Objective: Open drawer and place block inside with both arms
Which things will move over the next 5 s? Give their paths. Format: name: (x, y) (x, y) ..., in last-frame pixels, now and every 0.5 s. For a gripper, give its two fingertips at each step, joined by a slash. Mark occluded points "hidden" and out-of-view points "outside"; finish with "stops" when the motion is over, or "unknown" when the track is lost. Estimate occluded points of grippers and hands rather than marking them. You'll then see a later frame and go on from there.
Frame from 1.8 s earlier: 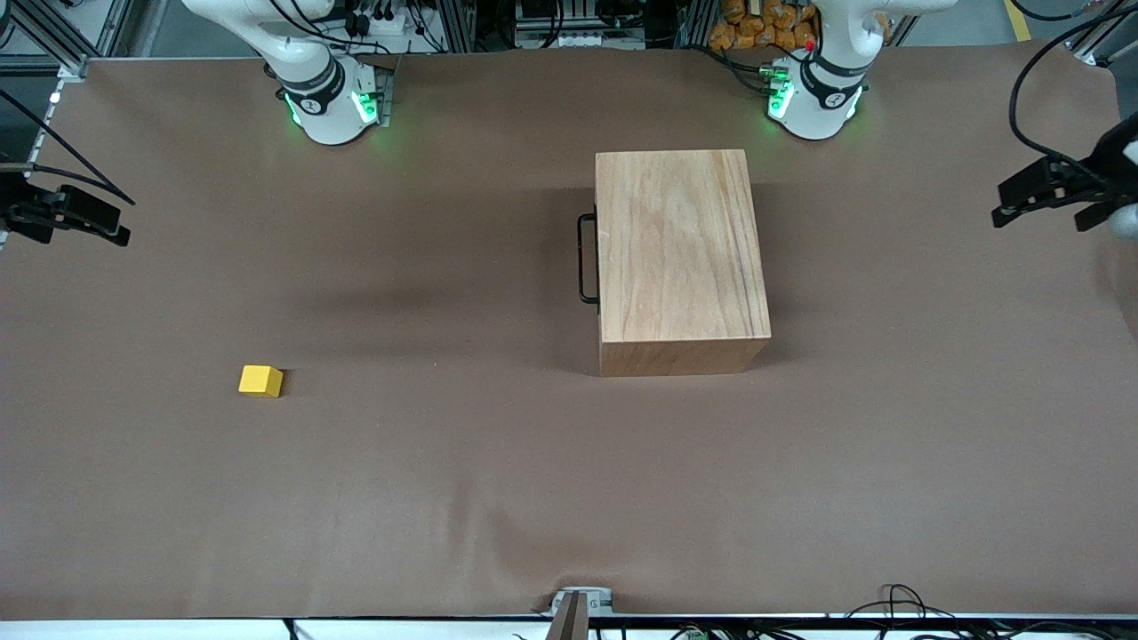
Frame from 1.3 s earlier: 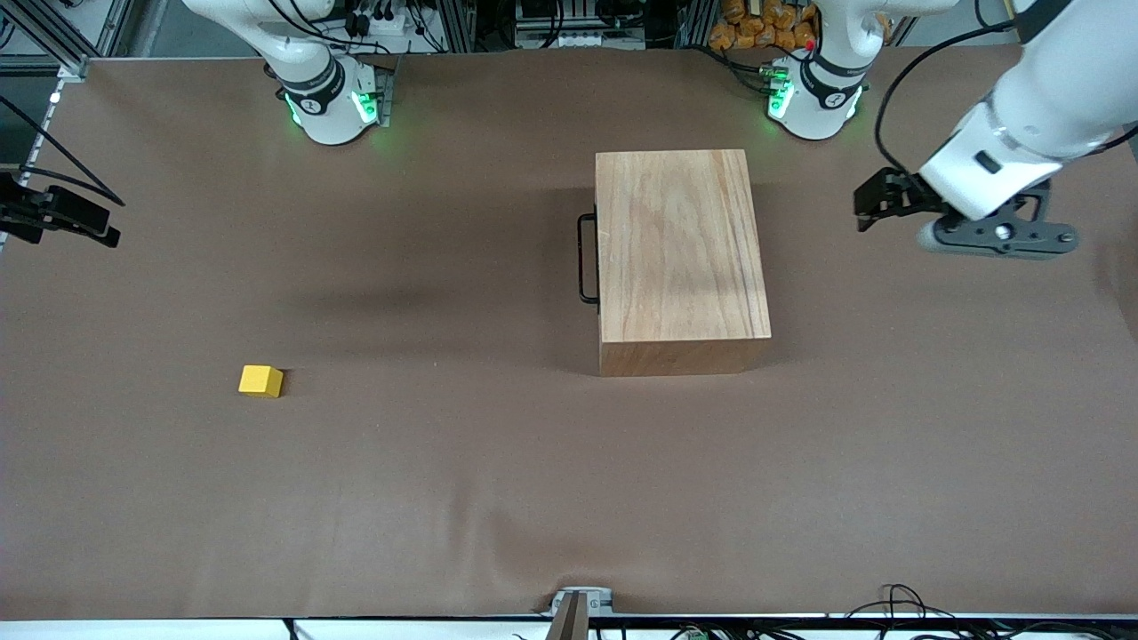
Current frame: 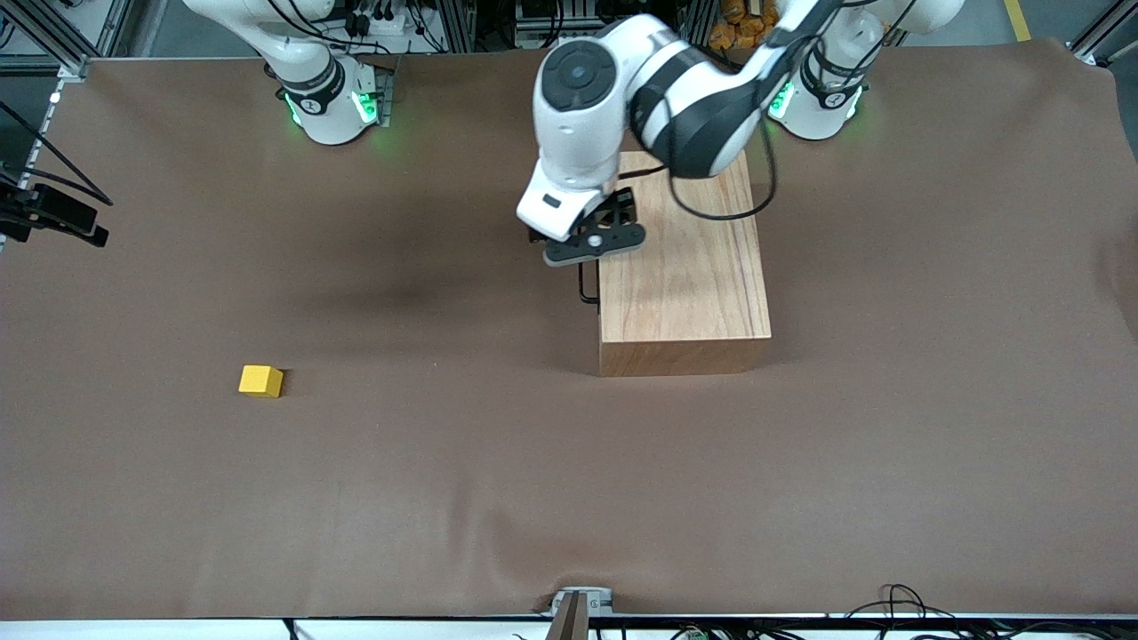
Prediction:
wooden drawer with black handle: (669, 260) (669, 260) (669, 260) (669, 260) (669, 260) (669, 260) (659, 260) (638, 260) (623, 260) (609, 260) (600, 260)
robot's left gripper: (552, 243)/(609, 231) (536, 257)/(588, 244) (534, 261)/(585, 254) (534, 260)/(584, 257) (534, 258)/(583, 257) (534, 256)/(582, 256) (521, 257)/(569, 258) (498, 255)/(547, 258) (482, 248)/(530, 253) (473, 247)/(521, 253) (464, 245)/(512, 253)
robot's right gripper: (31, 235)/(103, 240) (27, 234)/(99, 239) (19, 233)/(91, 239) (18, 233)/(90, 239) (18, 233)/(90, 239) (18, 233)/(90, 238) (18, 232)/(90, 238) (18, 232)/(90, 238) (22, 242)/(94, 248) (70, 320)/(135, 325) (134, 357)/(189, 361)

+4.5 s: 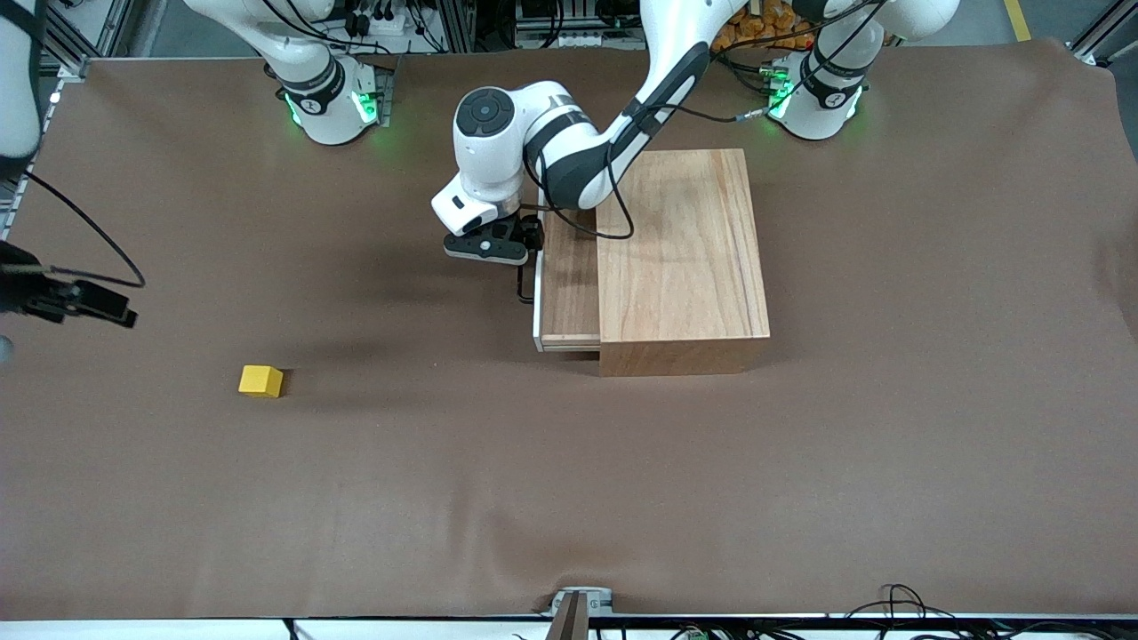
yellow block: (261, 380) (261, 380) (261, 380) (261, 380) (261, 380) (261, 380) (261, 380) (257, 380) (257, 384) (286, 376) (323, 362)
wooden drawer with black handle: (610, 260) (600, 260) (589, 260) stops
robot's left gripper: (473, 247)/(522, 253) (465, 245)/(513, 253) (453, 240)/(501, 250) (446, 242)/(494, 252) (446, 241)/(495, 251) (448, 239)/(497, 249) (451, 217)/(499, 224) (458, 206)/(513, 211) (547, 270)/(610, 266) (672, 329)/(738, 318) (796, 362)/(863, 354)
robot's right gripper: (65, 317)/(131, 321) (132, 358)/(187, 362) (157, 354)/(213, 356) (187, 375)/(239, 374) (220, 384)/(268, 383) (221, 386)/(268, 384) (225, 385)/(271, 383) (242, 386)/(269, 384) (242, 387)/(269, 386) (234, 391)/(262, 390) (267, 380)/(297, 380)

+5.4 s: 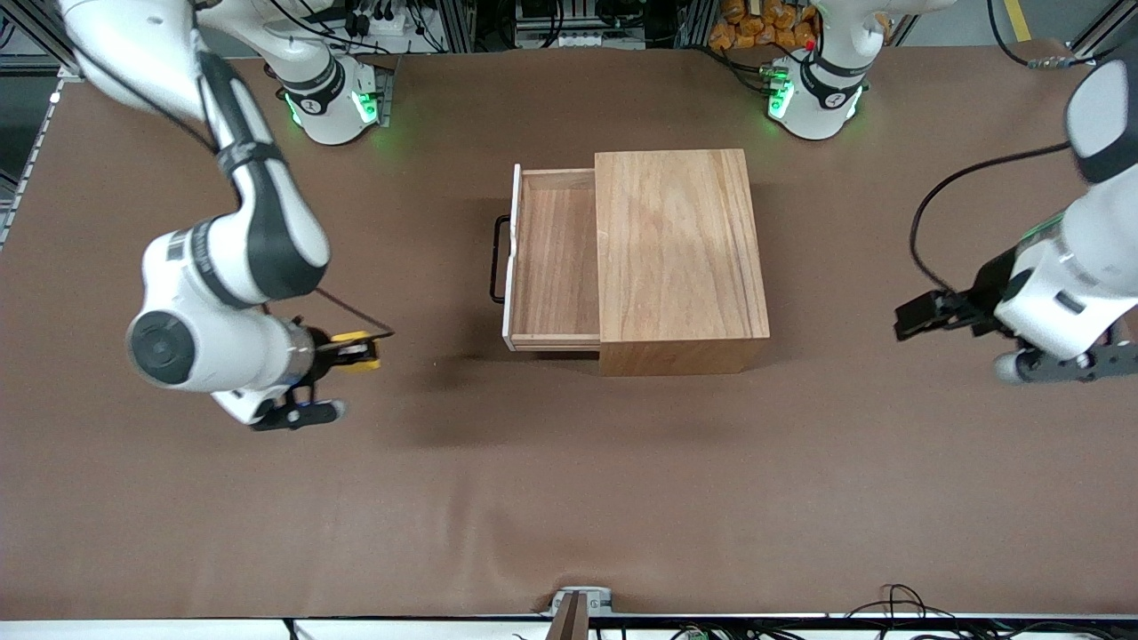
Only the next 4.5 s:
yellow block: (356, 350) (463, 307) (526, 288) (552, 285) stops
robot's left gripper: (902, 331)/(972, 326) (942, 221)/(1021, 215) (971, 178)/(1053, 173) (1035, 201)/(1116, 196) (1004, 220)/(1080, 216) (995, 221)/(1071, 218) (995, 221)/(1071, 218) (996, 221)/(1073, 219) (983, 220)/(1060, 220) (986, 220)/(1063, 219)
robot's right gripper: (345, 356)/(375, 352) (444, 308)/(476, 308) (506, 280)/(538, 281) (540, 277)/(571, 276) (540, 269)/(585, 267) (529, 278)/(582, 276) (449, 329)/(507, 326) (274, 355)/(338, 352) (129, 301)/(198, 298) (81, 241)/(150, 238)

